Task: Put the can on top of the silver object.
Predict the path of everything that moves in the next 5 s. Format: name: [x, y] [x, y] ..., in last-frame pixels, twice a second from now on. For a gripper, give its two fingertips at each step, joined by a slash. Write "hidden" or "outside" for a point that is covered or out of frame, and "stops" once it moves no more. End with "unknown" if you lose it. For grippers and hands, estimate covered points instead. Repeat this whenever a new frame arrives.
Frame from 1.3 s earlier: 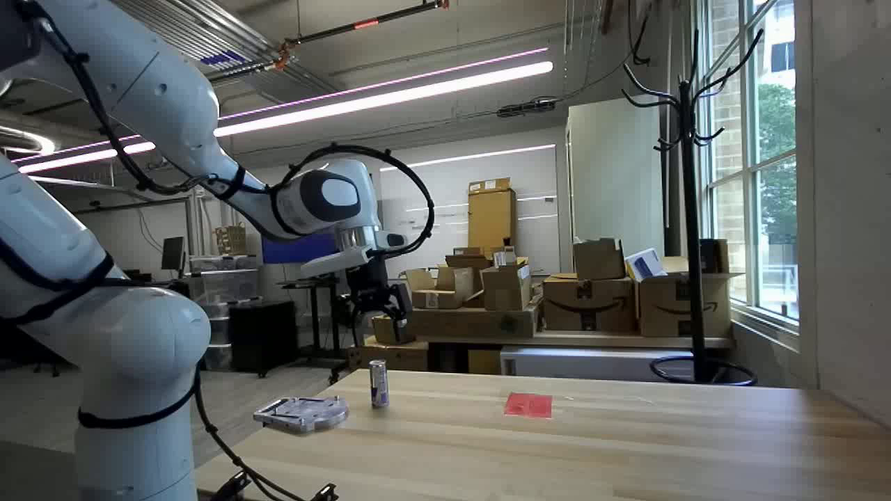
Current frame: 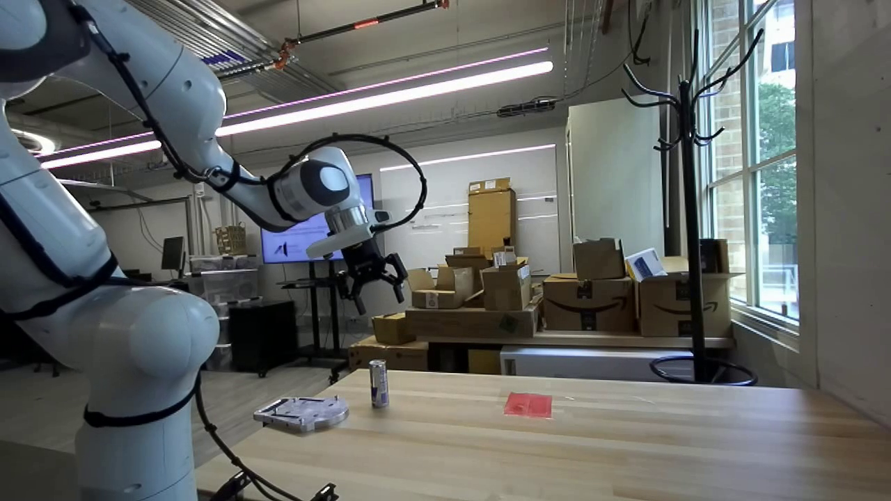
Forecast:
gripper: [401, 302]/[365, 315] [395, 294]/[361, 307] [383, 308]/[352, 320] [389, 320]/[359, 331] [396, 326]/[369, 334] [392, 341]/[364, 348] [389, 355]/[361, 362] [391, 358]/[364, 365] [391, 364]/[363, 371] [390, 370]/[368, 376] [388, 371]/[371, 375]

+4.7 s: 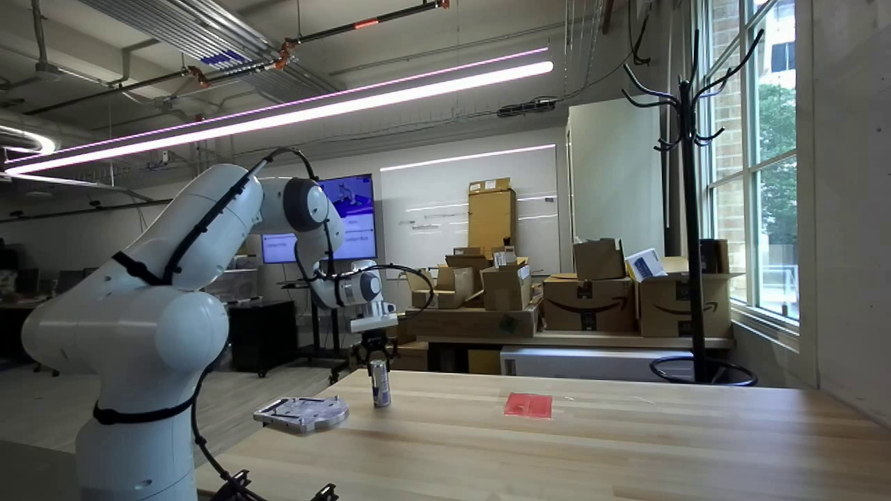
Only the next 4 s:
slim silver can: [380, 384] [379, 377] [364, 359] [334, 361] [321, 372] [307, 383] [299, 390] stops
gripper: [389, 371]/[371, 376] [388, 366]/[372, 370] [376, 344]/[359, 349] [339, 351]/[321, 356] [312, 366]/[294, 371] [309, 375]/[290, 381] [313, 371]/[287, 378] [321, 349]/[292, 360] [361, 330]/[330, 340]

